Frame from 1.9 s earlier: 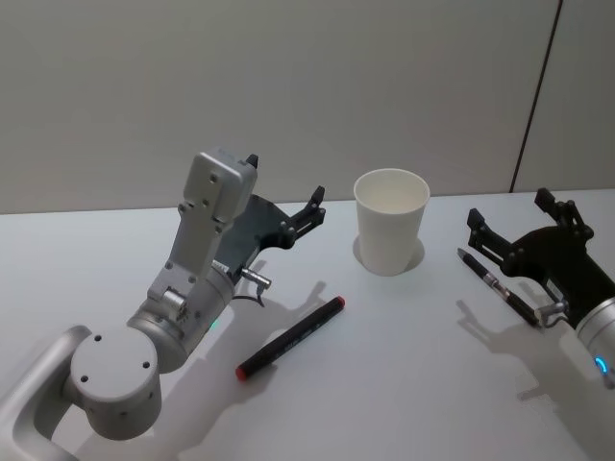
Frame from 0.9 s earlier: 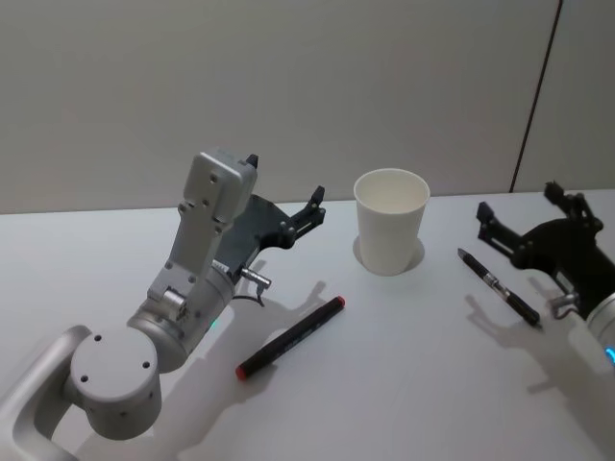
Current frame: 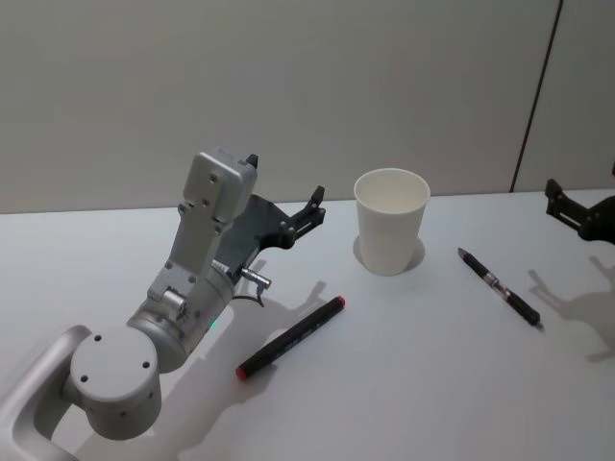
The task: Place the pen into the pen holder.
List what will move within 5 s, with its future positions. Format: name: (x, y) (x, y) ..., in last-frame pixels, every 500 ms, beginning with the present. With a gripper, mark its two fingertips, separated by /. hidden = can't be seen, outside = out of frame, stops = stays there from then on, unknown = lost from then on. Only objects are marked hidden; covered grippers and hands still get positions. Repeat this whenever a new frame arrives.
robot's right gripper: (550, 184)/outside (551, 185)/outside (541, 209)/(604, 187) (530, 230)/(590, 206) (500, 254)/(554, 226) (484, 269)/(536, 242) (472, 281)/(524, 254) (466, 290)/(517, 264) (466, 289)/(509, 268) (468, 289)/(506, 270) (472, 286)/(505, 271)

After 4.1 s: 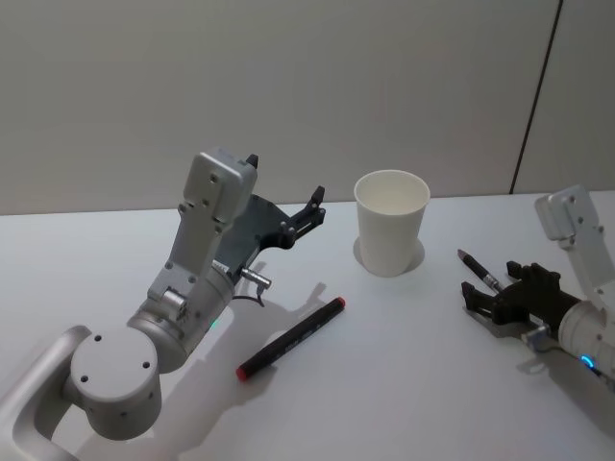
black and silver ballpoint pen: (500, 288) (501, 288) (502, 289) (503, 289) (503, 289) (503, 288) (506, 285) (510, 280) (505, 267) (494, 249) (474, 219)
robot's right gripper: (467, 289)/(508, 268) (469, 288)/(505, 270) (474, 286)/(505, 271) (478, 284)/(505, 271) (483, 281)/(505, 272) (489, 279)/(506, 273) (493, 278)/(506, 274) (498, 275)/(506, 272) (503, 257)/(511, 254) (492, 243)/(501, 239) (461, 222)/(469, 216)

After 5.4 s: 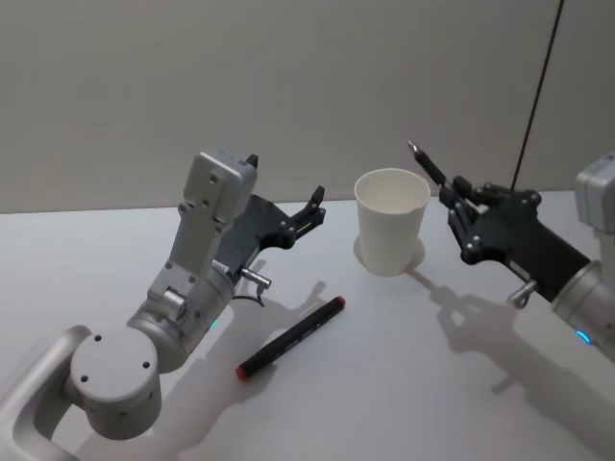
black and silver ballpoint pen: (454, 190) (423, 151) (395, 143) (382, 137) (380, 131) (384, 124) (386, 122) (387, 121) (382, 119) (375, 124) (369, 133)
robot's right gripper: (444, 188)/(453, 182) (415, 150)/(425, 142) (386, 143)/(396, 136) (373, 137)/(382, 131) (372, 129)/(381, 123) (376, 120)/(386, 114) (377, 118)/(386, 112) (378, 118)/(387, 112) (374, 116)/(383, 110) (367, 122)/(376, 115) (360, 129)/(369, 123)

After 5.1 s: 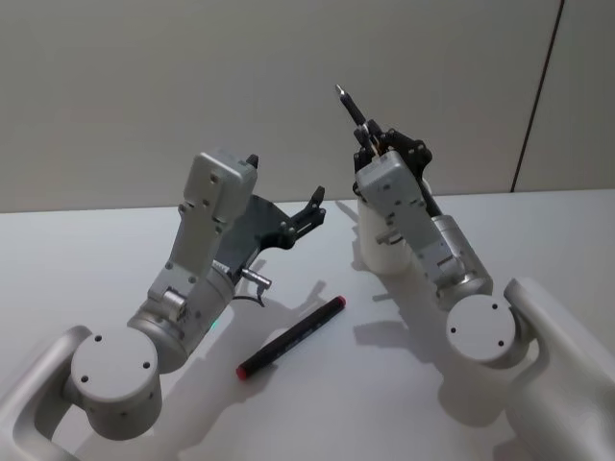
black and silver ballpoint pen: (368, 134) (384, 179) (390, 197) stops
robot's left gripper: (255, 162)/(317, 193) (255, 162)/(317, 193) (255, 162)/(317, 193) (255, 162)/(317, 193) (255, 162)/(317, 193) (255, 162)/(317, 193) (255, 162)/(317, 193) (255, 162)/(317, 193) (255, 162)/(317, 193) (260, 166)/(321, 199) (270, 199)/(327, 234)
robot's right gripper: (360, 130)/(368, 124) (352, 136)/(371, 121) (340, 145)/(382, 112) (349, 133)/(406, 93) (368, 134)/(428, 96) (414, 155)/(478, 124) (448, 178)/(514, 152) (468, 201)/(534, 180) (473, 213)/(539, 193) stops

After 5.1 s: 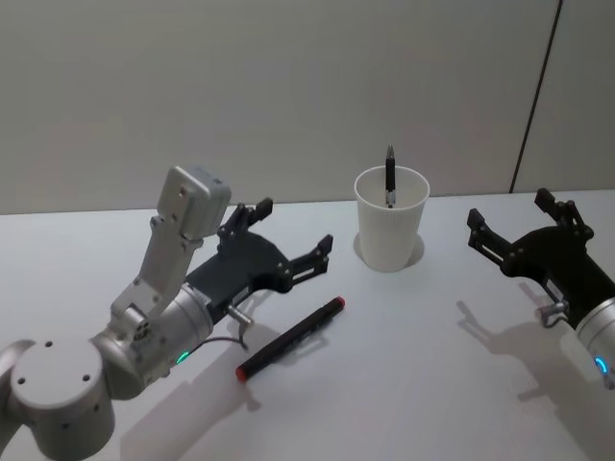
black marker with red ends: (290, 338) (290, 338) (290, 338) (290, 338) (290, 338) (290, 338) (290, 338) (290, 338) (289, 337) (290, 323) (290, 275)
robot's left gripper: (271, 208)/(327, 244) (277, 255)/(329, 295) (281, 292)/(329, 335) (274, 318)/(320, 361) (263, 327)/(309, 369) (257, 329)/(303, 369) (256, 331)/(302, 368) (266, 338)/(293, 360) (272, 346)/(282, 354) (275, 336)/(284, 343) (273, 285)/(284, 292)

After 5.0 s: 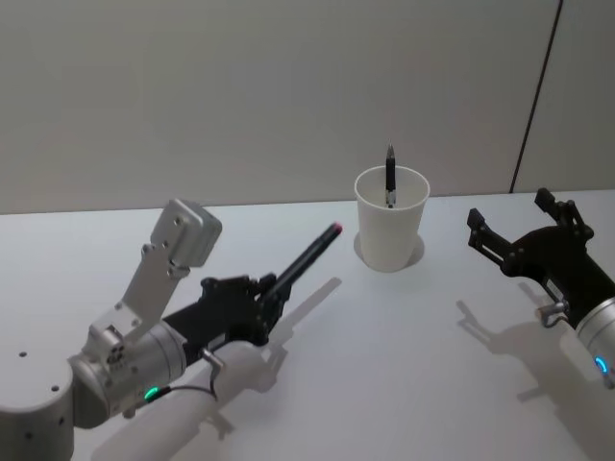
black marker with red ends: (290, 275) (313, 230) (351, 215) (389, 206) (418, 201) (430, 194) (435, 191) (443, 192) (448, 194) stops
robot's left gripper: (273, 285)/(284, 292) (295, 243)/(305, 251) (332, 227)/(342, 235) (369, 220)/(379, 229) (396, 217)/(405, 226) (408, 206)/(418, 215) (410, 202)/(420, 211) (421, 205)/(431, 214) (426, 209)/(436, 218) stops
robot's right gripper: (473, 213)/(538, 192) (473, 213)/(538, 192) (473, 213)/(538, 193) (473, 213)/(538, 192) (473, 213)/(538, 192) (473, 213)/(538, 192) (473, 213)/(538, 192) (473, 213)/(538, 192) (472, 213)/(537, 192) (471, 216)/(535, 193) (489, 242)/(552, 219)

